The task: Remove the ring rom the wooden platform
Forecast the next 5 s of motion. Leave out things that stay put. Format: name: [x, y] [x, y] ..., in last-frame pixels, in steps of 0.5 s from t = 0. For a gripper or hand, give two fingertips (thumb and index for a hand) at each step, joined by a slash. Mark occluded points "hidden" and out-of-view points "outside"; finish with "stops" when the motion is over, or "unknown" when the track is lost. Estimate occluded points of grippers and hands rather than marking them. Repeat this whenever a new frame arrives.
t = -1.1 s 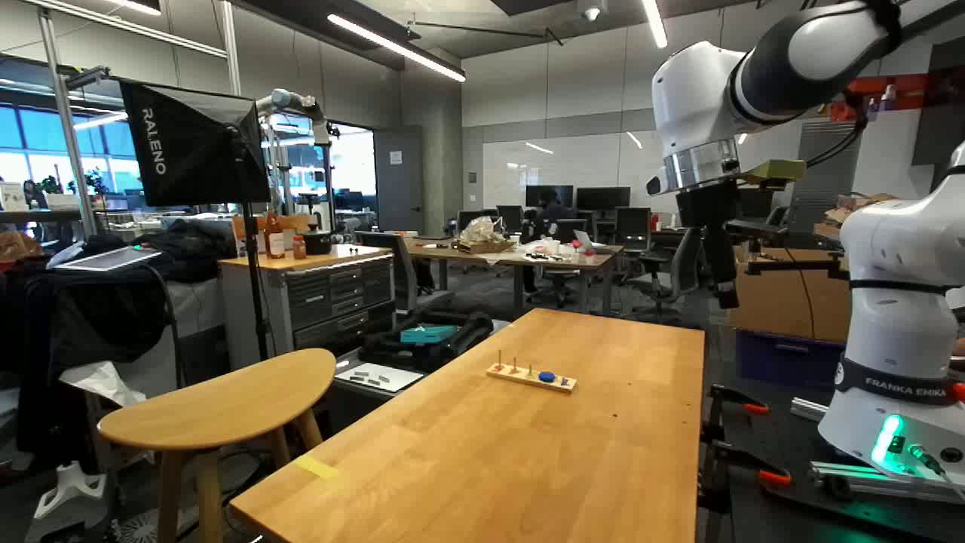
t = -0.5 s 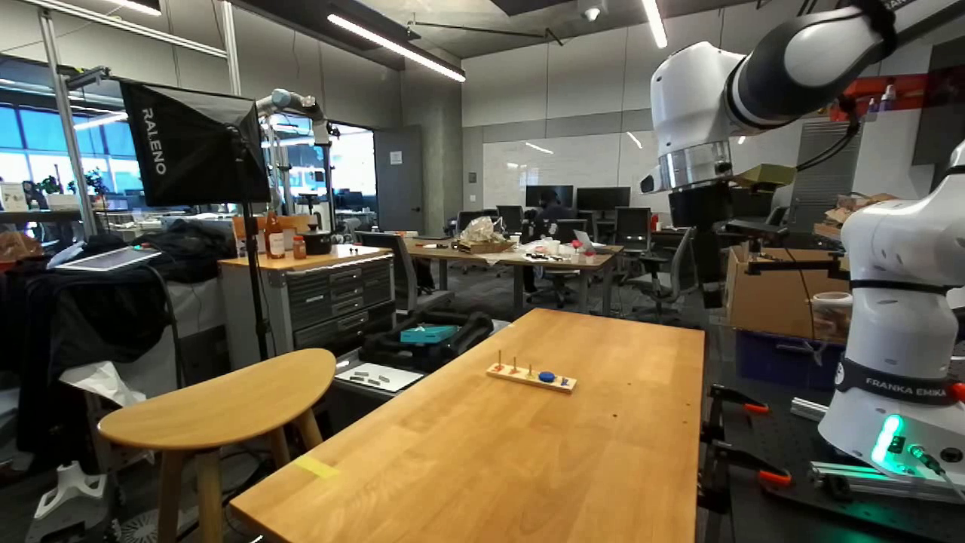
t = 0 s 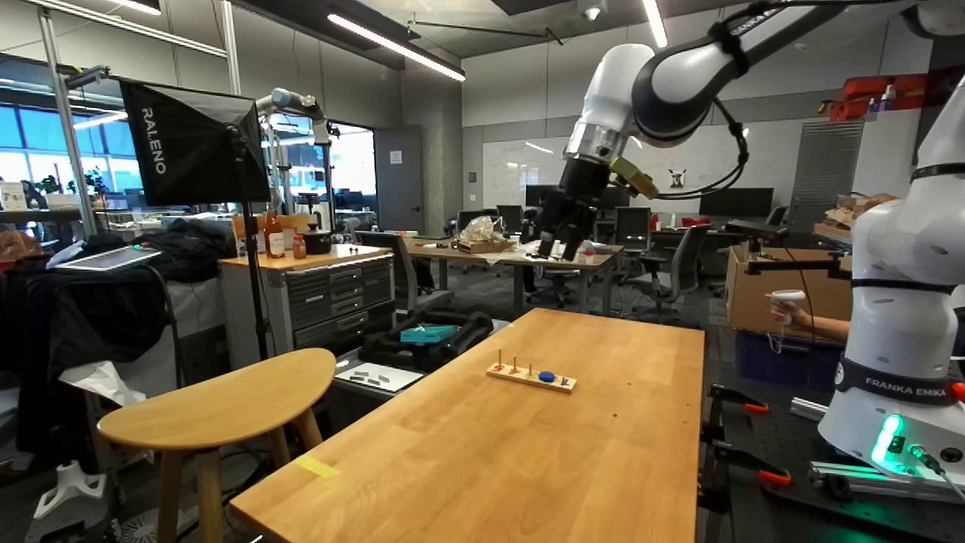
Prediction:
blue ring: [547, 377] [547, 377] [547, 377] [547, 377] [547, 377] [547, 377] [547, 377] [547, 377] [549, 373] [553, 362] [558, 351]
human hand: [781, 303]/[772, 309] [781, 295]/[771, 301] [780, 287]/[770, 293] [779, 280]/[768, 286] [766, 287]/[757, 293] [760, 292]/[751, 298] [755, 297]/[746, 303] [754, 300]/[744, 306] [756, 305]/[745, 311] [762, 315]/[751, 321] [768, 324]/[756, 330]
gripper: [566, 260]/[545, 257] [526, 261]/[499, 260] [540, 276]/[511, 279] [552, 291]/[524, 297] [571, 328]/[544, 338] [563, 352]/[535, 362] [562, 362]/[533, 371] [561, 369]/[535, 376] [552, 374]/[538, 378] [542, 356]/[528, 358] [559, 338]/[546, 340]

